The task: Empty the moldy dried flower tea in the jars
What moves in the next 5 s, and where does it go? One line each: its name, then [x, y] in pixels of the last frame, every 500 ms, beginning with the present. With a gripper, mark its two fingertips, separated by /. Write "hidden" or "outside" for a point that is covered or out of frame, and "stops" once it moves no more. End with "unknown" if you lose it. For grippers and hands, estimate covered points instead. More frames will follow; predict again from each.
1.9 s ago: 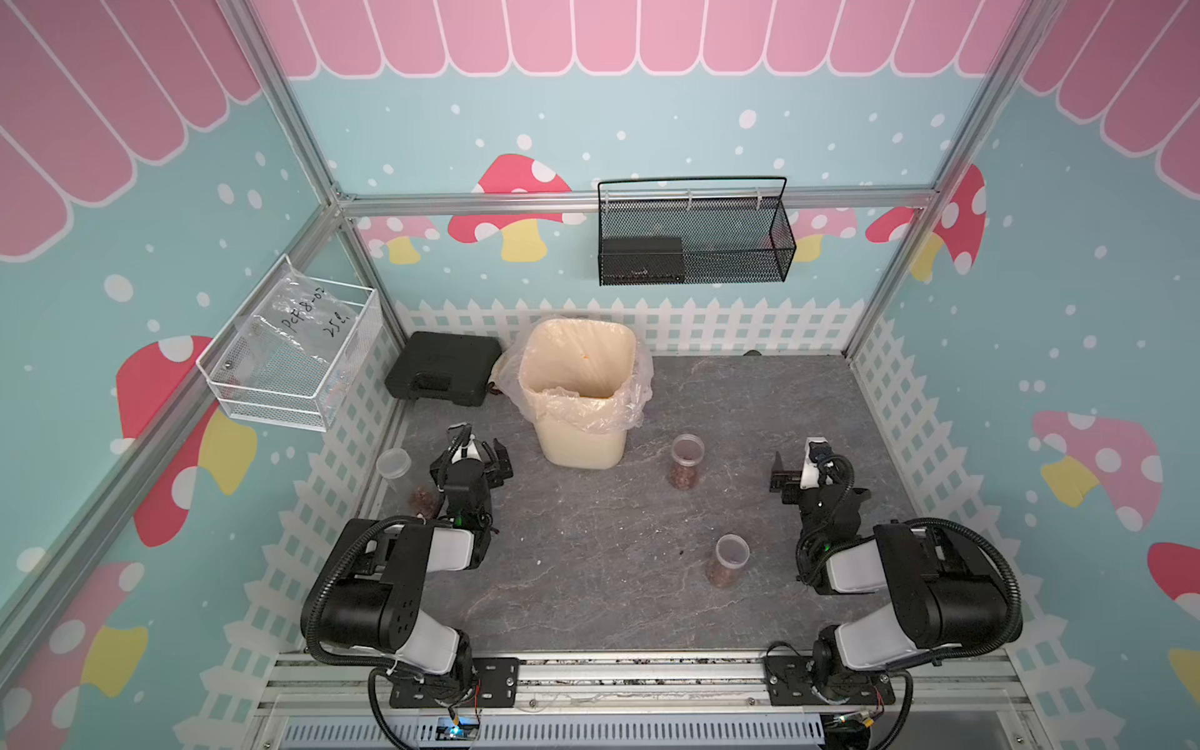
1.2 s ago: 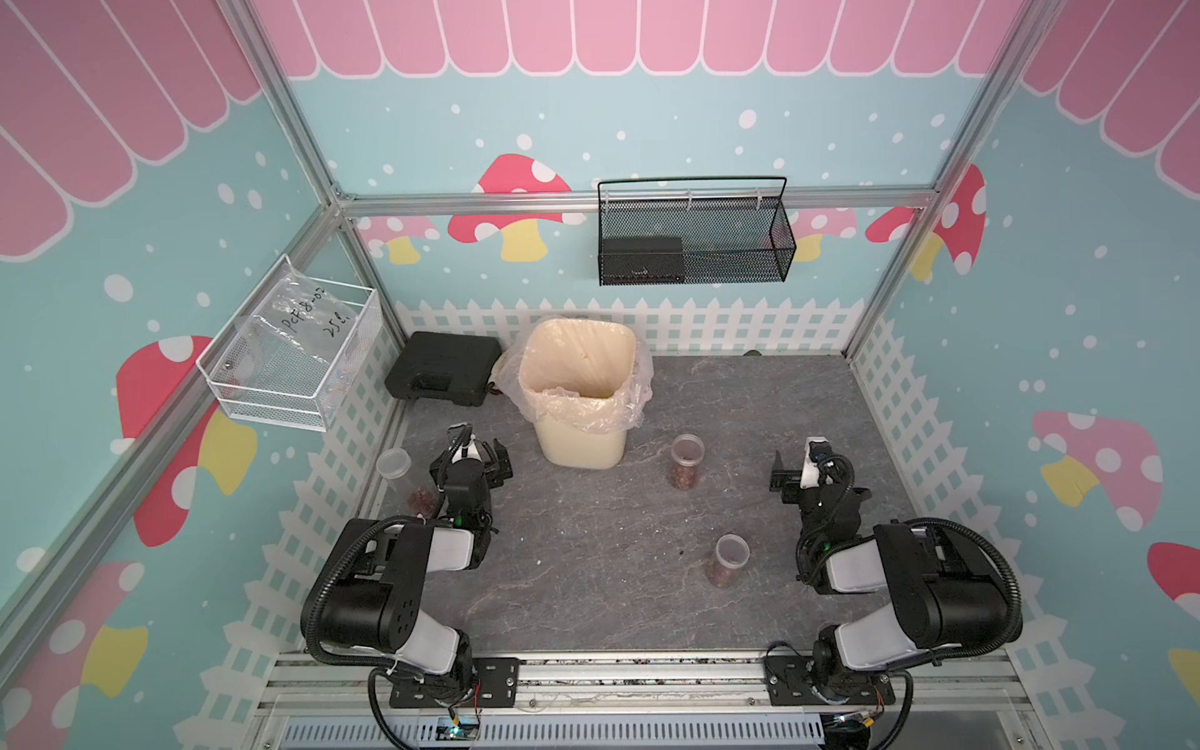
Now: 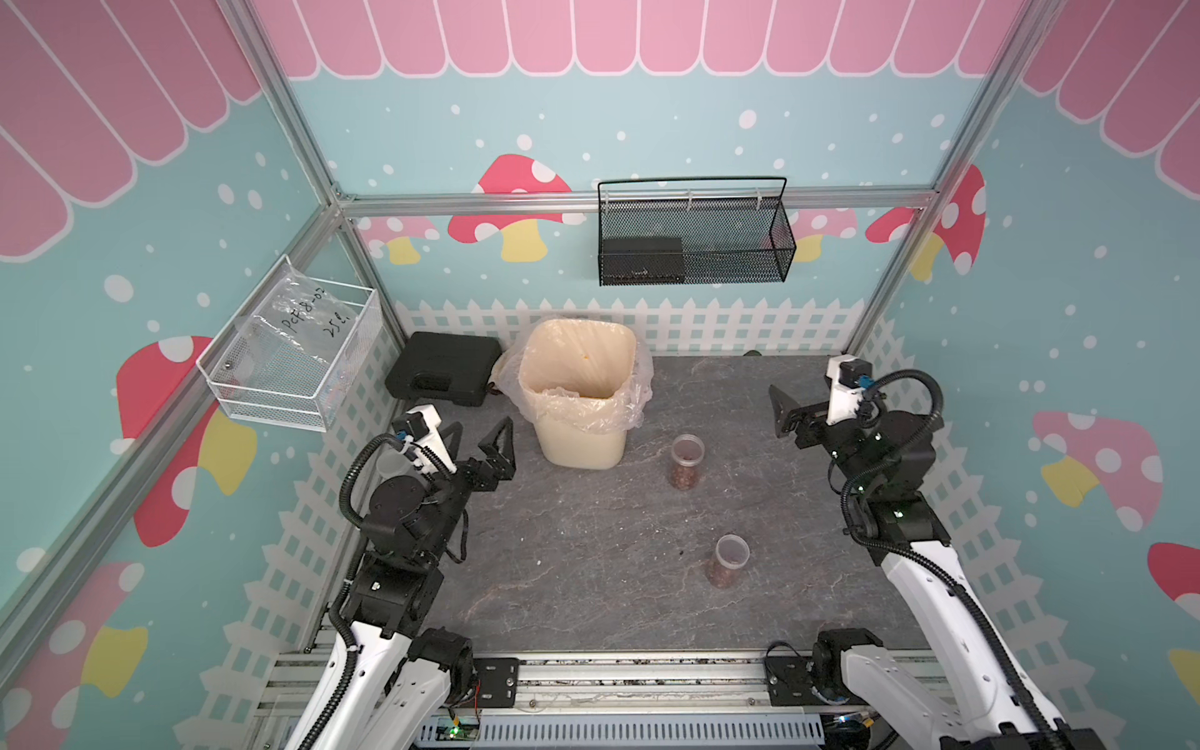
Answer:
clear jar with dried flower tea: [686, 465] [686, 465] [686, 465] [686, 465] [685, 463] [682, 459] [662, 473] [655, 485] [651, 489] [643, 492] [628, 493]
clear round jar lid: [688, 448] [688, 448] [688, 448] [688, 448] [688, 447] [690, 443] [681, 457] [672, 469] [668, 473] [661, 477] [650, 479]
robot's left gripper: [462, 424]/[510, 420] [564, 475]/[604, 491] [576, 477]/[613, 493] [577, 477]/[613, 493] [577, 478]/[614, 494] [582, 471]/[620, 493] [623, 476]/[654, 524] [637, 479]/[663, 531] [638, 476]/[660, 516] [637, 481]/[655, 513] [622, 483]/[640, 515]
robot's right gripper: [771, 387]/[822, 375] [677, 417]/[717, 400] [669, 451]/[695, 436] [666, 457]/[696, 439] [674, 458]/[698, 443] [675, 443]/[700, 428] [668, 477]/[684, 458] [659, 486]/[671, 466] [654, 491]/[664, 470] [651, 491]/[661, 470] [651, 475]/[672, 445]

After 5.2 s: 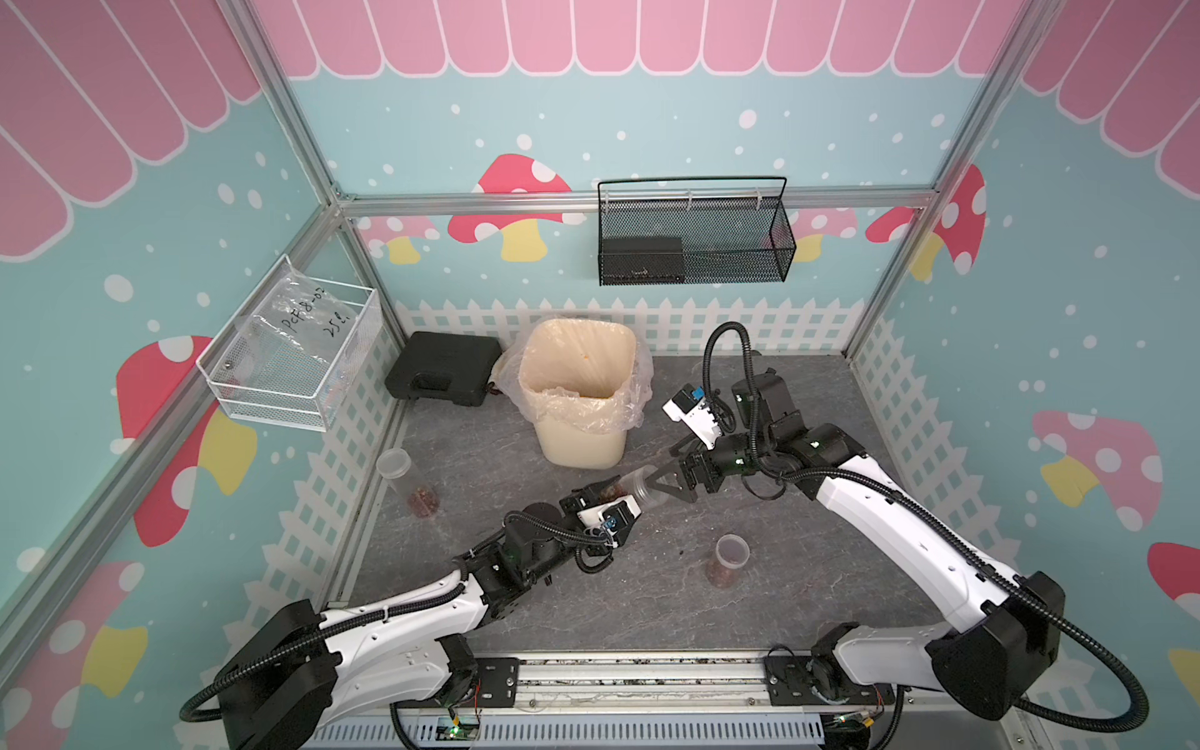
robot's left gripper: [620, 480]/[638, 512] [617, 482]/[634, 513] [618, 485]/[635, 516] [620, 489]/[637, 521] [621, 490]/[637, 523] [630, 504]/[641, 538] [628, 488]/[642, 522] [618, 481]/[634, 514] [615, 482]/[631, 514] [625, 497]/[637, 532] [626, 488]/[639, 523]
robot's right gripper: [648, 482]/[669, 454] [640, 491]/[659, 466] [637, 497]/[655, 471] [639, 498]/[655, 474] [640, 507]/[653, 486] [648, 521]/[648, 486] [645, 505]/[653, 467] [639, 473]/[666, 445] [632, 496]/[649, 476] [644, 515]/[647, 484] [641, 507]/[648, 466]

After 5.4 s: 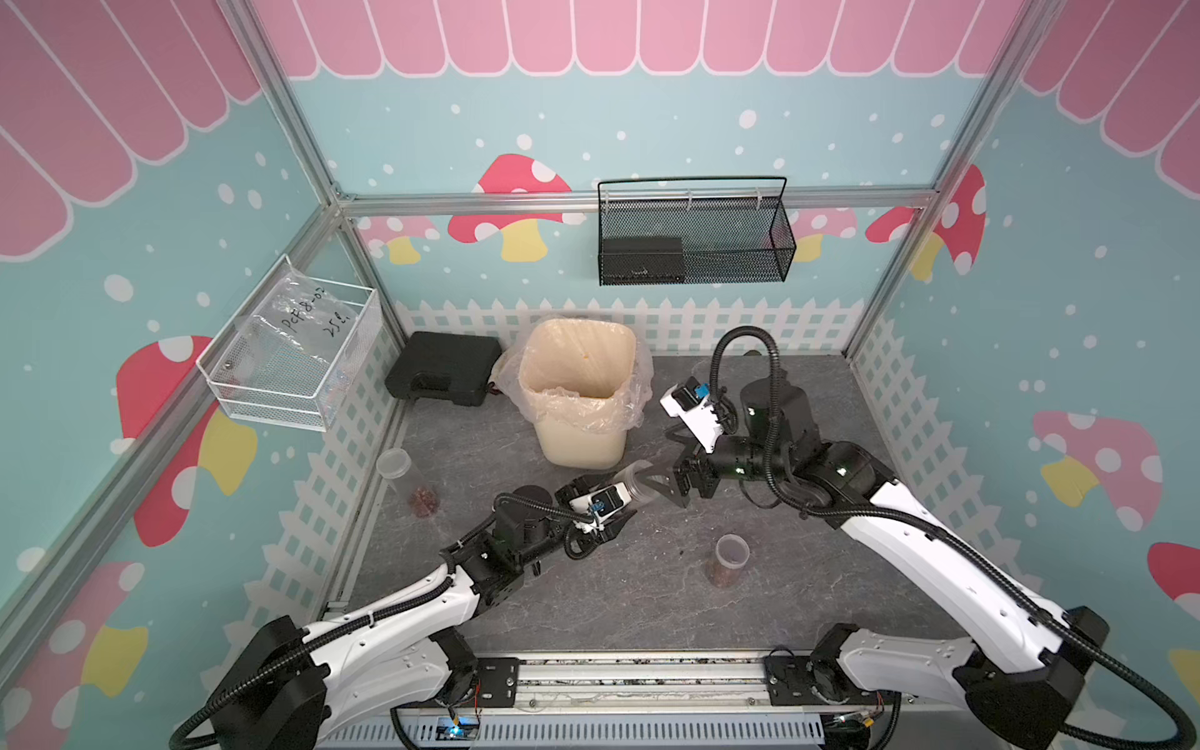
clear jar with dried flower tea: [623, 491] [624, 494] [633, 511] [634, 512] [626, 497] [632, 507] [639, 516] [632, 505] [629, 501] [635, 510] [637, 514]
clear round jar lid: [641, 478] [644, 481] [651, 500] [652, 502] [647, 486] [651, 496] [656, 504] [650, 493] [647, 489] [652, 499] [654, 502]
robot's left gripper: [617, 477]/[634, 509] [617, 479]/[633, 511] [626, 500]/[637, 535] [623, 489]/[636, 523] [621, 482]/[635, 516] [621, 486]/[635, 520] [633, 503]/[641, 538] [620, 484]/[634, 518] [622, 484]/[635, 518] [623, 493]/[635, 527] [633, 507]/[640, 543]
robot's right gripper: [637, 475]/[664, 436] [630, 487]/[648, 468] [637, 499]/[638, 483] [636, 497]/[649, 448] [632, 504]/[651, 470] [636, 506]/[645, 478] [649, 525]/[644, 489] [645, 495]/[663, 442] [634, 497]/[653, 474] [638, 509]/[645, 479] [651, 528]/[643, 489]

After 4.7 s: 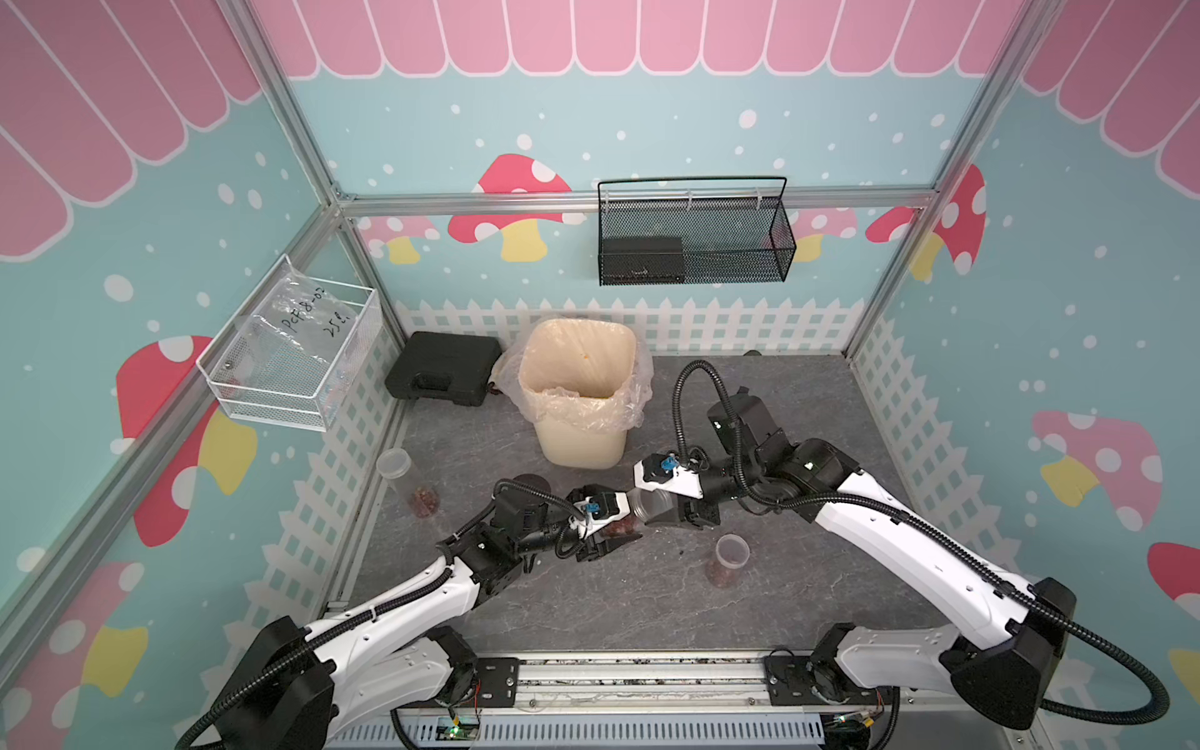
robot's right gripper: [647, 520]/[644, 481] [647, 522]/[642, 479] [639, 492]/[661, 445] [634, 502]/[649, 481] [653, 521]/[649, 483] [646, 516]/[649, 450] [639, 498]/[662, 460] [638, 503]/[652, 479] [656, 522]/[649, 484] [651, 515]/[655, 453] [637, 494]/[664, 457]

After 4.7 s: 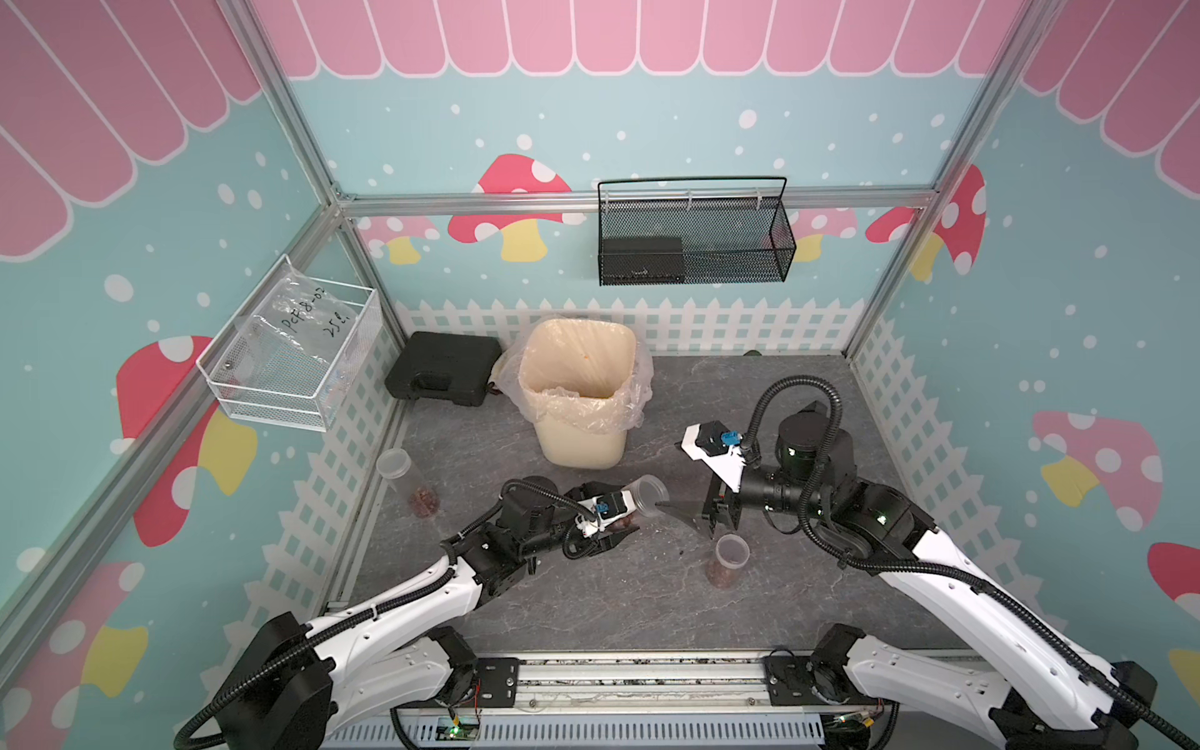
clear jar with dried flower tea: [632, 502] [630, 501] [634, 506] [637, 513] [639, 514] [638, 516] [626, 510] [619, 501] [617, 495] [615, 491] [612, 473]
clear round jar lid: [649, 493] [649, 489] [651, 495] [655, 502] [660, 502] [661, 481] [677, 451] [688, 454] [691, 463] [693, 472] [694, 480]
robot's left gripper: [625, 491]/[636, 525] [623, 487]/[635, 521] [622, 488]/[634, 522] [633, 496]/[642, 531] [635, 495]/[643, 531] [632, 494]/[641, 529] [621, 494]/[633, 528] [613, 480]/[630, 514] [611, 478]/[628, 512] [610, 476]/[627, 510] [605, 466]/[624, 499]
robot's right gripper: [656, 503]/[674, 448] [635, 498]/[660, 469] [634, 504]/[649, 480] [653, 518]/[645, 479] [656, 518]/[645, 479] [656, 502]/[648, 463] [665, 466]/[673, 431] [678, 454]/[700, 438] [680, 477]/[704, 470] [678, 481]/[709, 474] [678, 460]/[719, 452]

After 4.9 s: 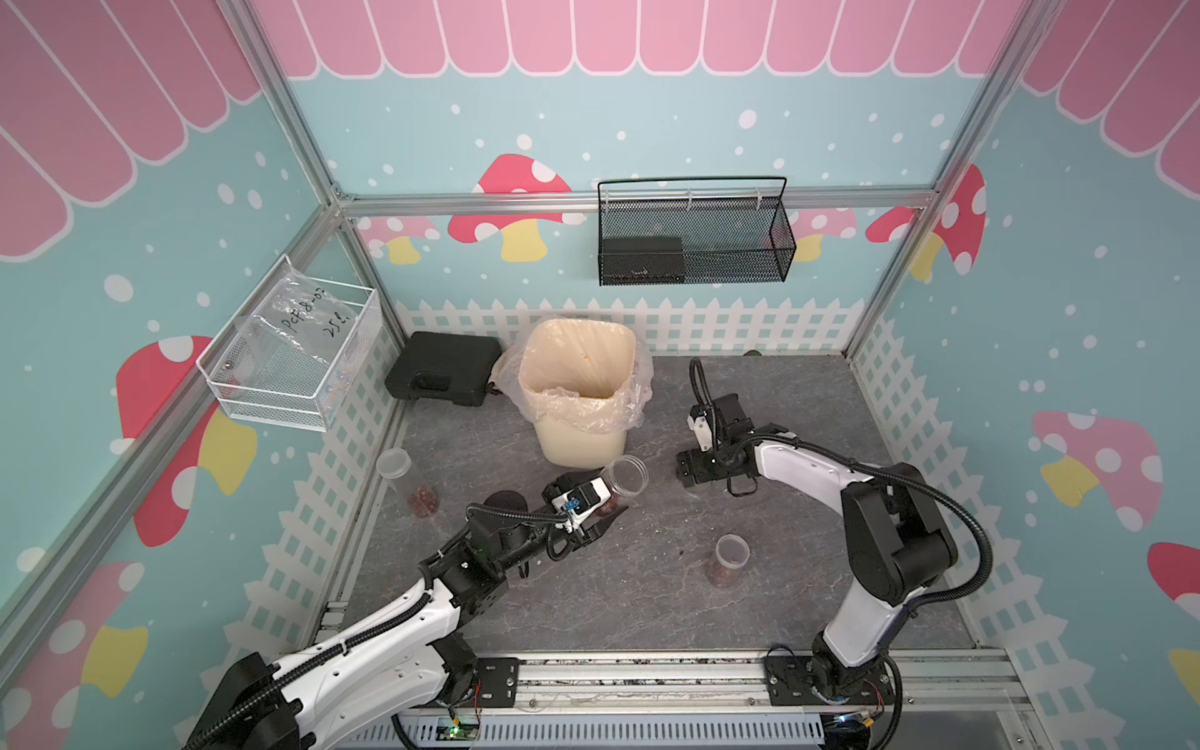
clear jar with dried flower tea: [613, 487] [610, 416] [603, 377] [595, 354] [591, 362] [587, 369] [585, 377] [585, 375] [578, 368] stops
robot's left gripper: [606, 472]/[625, 505] [591, 408]/[616, 441] [568, 343]/[590, 377] [558, 317]/[569, 351] [552, 313]/[553, 347] [551, 313]/[546, 346] [557, 320]/[545, 349] [559, 308]/[546, 337] [556, 309]/[545, 339] [552, 312]/[551, 345] [564, 319]/[566, 353]
robot's right gripper: [677, 473]/[714, 465] [697, 426]/[740, 415] [700, 417]/[747, 398] [695, 411]/[740, 386] [681, 415]/[722, 386] [675, 412]/[713, 386] [671, 412]/[707, 385] [670, 415]/[706, 389] [670, 413]/[705, 390] [652, 365]/[670, 356] [624, 331]/[624, 336]

